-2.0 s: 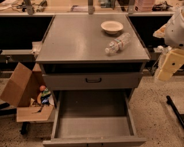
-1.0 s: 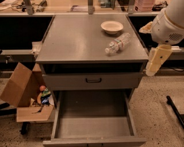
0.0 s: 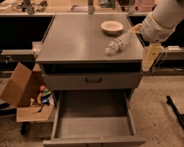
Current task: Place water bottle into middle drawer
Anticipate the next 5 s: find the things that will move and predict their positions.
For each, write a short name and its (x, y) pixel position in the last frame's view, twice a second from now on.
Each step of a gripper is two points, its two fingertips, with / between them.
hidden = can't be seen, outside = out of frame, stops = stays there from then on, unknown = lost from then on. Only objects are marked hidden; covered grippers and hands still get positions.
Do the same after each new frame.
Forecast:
clear plastic water bottle: (118, 43) (118, 43) (118, 43) (118, 43) (118, 43) (118, 43) (118, 43) (118, 43) (119, 44) (119, 44) (122, 43)
robot gripper with yellow fingers: (128, 31)/(145, 70) (125, 28)/(146, 62) (123, 25)/(144, 55) (121, 23)/(142, 51) (120, 24)/(141, 51) (117, 27)/(140, 51) (114, 31)/(140, 52) (111, 33)/(138, 52) (112, 36)/(134, 51) (114, 40)/(129, 50) (118, 39)/(129, 48)

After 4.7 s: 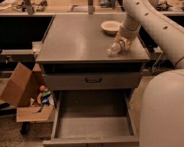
clear plastic water bottle: (120, 44) (124, 42) (125, 42) (125, 43) (123, 46) (122, 54) (120, 62) (117, 70) (113, 86) (112, 105) (112, 113)
robot gripper with yellow fingers: (115, 41)/(127, 49) (119, 38)/(130, 47) (120, 38)/(131, 48) (120, 40)/(130, 49) (118, 41)/(129, 52) (115, 50)/(127, 61) (112, 59)/(124, 70) (109, 67)/(121, 78) (108, 81)/(119, 93) (108, 99)/(117, 111) (109, 107)/(117, 120)

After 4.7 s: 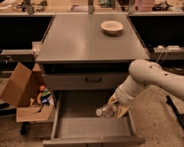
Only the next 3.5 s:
clear plastic water bottle: (112, 111) (112, 114) (113, 117) (114, 120) (114, 120) (113, 120) stops
robot gripper with yellow fingers: (108, 105)/(117, 118) (109, 108)/(117, 121) (110, 111)/(118, 124) (112, 114)/(118, 126) (112, 115)/(117, 127) (112, 115)/(116, 127) stops

